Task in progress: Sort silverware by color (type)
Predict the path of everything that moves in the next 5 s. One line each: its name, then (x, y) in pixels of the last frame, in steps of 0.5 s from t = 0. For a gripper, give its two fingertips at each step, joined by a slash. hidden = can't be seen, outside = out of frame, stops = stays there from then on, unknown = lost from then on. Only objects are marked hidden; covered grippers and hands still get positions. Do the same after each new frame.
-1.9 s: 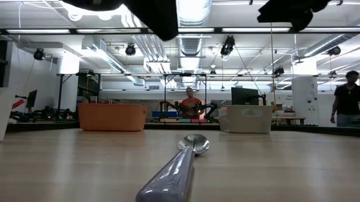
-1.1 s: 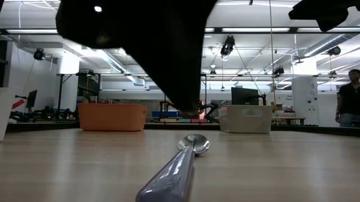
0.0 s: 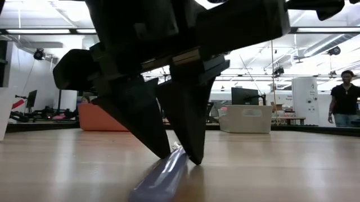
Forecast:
spoon with gray handle: (166, 170) (135, 160) (129, 150) (125, 151) (123, 151) (123, 151) (123, 151) (123, 151) (123, 151) (122, 151) (123, 145)
robot's left gripper: (167, 157)/(194, 161) (167, 165)/(170, 166) (168, 112)/(169, 112) (177, 68)/(177, 68) (139, 79)/(139, 79) (147, 48)/(147, 48) (167, 100)/(167, 100) (159, 106)/(164, 106) (163, 115)/(172, 117) (162, 137)/(170, 140) (157, 154)/(164, 157)
robot's right gripper: (290, 2)/(287, 5) (290, 2)/(287, 5) (290, 2)/(287, 5) outside/(287, 1) (282, 3)/(281, 6) (280, 4)/(279, 7) (270, 13)/(269, 15) (262, 19)/(262, 20) (262, 22)/(262, 23) stops

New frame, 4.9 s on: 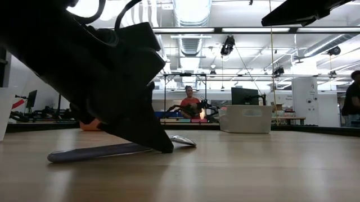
spoon with gray handle: (121, 149) (128, 128) (135, 107) (143, 85) (150, 63) (150, 47) (140, 39) (130, 38) (156, 48) (187, 32) (195, 25)
robot's left gripper: (157, 152)/(165, 157) (157, 155)/(157, 155) (165, 102)/(165, 102) (168, 80)/(168, 80) (163, 10)/(163, 10) (166, 5)/(166, 5) (167, 4)/(167, 4) (167, 2)/(167, 2) outside outside (173, 8)/(184, 2)
robot's right gripper: (262, 23)/(262, 24) (262, 23)/(262, 24) (262, 23)/(262, 24) (262, 31)/(261, 32) (256, 37)/(255, 38) (217, 20)/(214, 30) (156, 16)/(154, 38) (137, 16)/(137, 20) (154, 33)/(154, 34) (195, 15)/(195, 17) (195, 19)/(195, 20)

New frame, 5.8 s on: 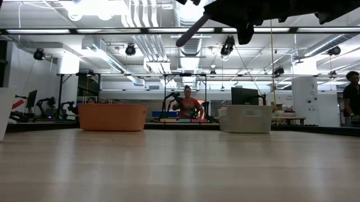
spoon with gray handle: (200, 22) (197, 18) (195, 19) (194, 18) (195, 19) (196, 20) (177, 22) (128, 22) (80, 23) hidden hidden
robot's left gripper: (185, 3)/(195, 3) (185, 6)/(195, 8) (186, 15)/(196, 17) (186, 29)/(196, 31) (194, 25)/(204, 27) (198, 25)/(202, 26) (198, 33)/(201, 33) (135, 35)/(137, 35) (102, 32)/(104, 32) outside outside
robot's right gripper: (203, 12)/(203, 14) (200, 9)/(200, 12) (198, 9)/(199, 12) (198, 7)/(198, 9) (198, 8)/(198, 11) (198, 8)/(199, 11) (198, 8)/(199, 15) (204, 8)/(205, 20) (205, 13)/(206, 24) (205, 20)/(206, 31) (205, 21)/(206, 32)

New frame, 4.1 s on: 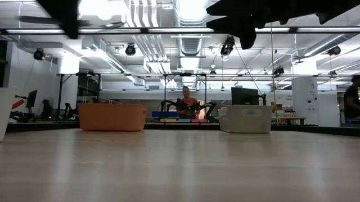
robot's left gripper: (81, 37)/(83, 37) outside outside outside outside outside outside (127, 9)/(127, 9) (100, 37)/(100, 37) (85, 46)/(85, 46) (81, 40)/(81, 40)
robot's right gripper: (205, 14)/(206, 25) (205, 21)/(206, 32) (205, 21)/(206, 32) (205, 21)/(206, 32) (206, 25)/(207, 34) (210, 18)/(209, 26) (231, 8)/(228, 14) (251, 28)/(250, 33) (264, 41)/(263, 45) (280, 48)/(280, 51) (278, 60)/(277, 63)

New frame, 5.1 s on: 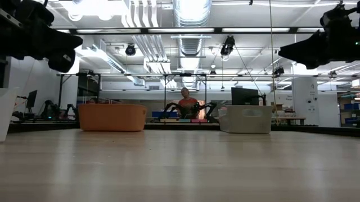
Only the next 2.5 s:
robot's left gripper: (81, 42)/(81, 42) (82, 48)/(82, 48) stops

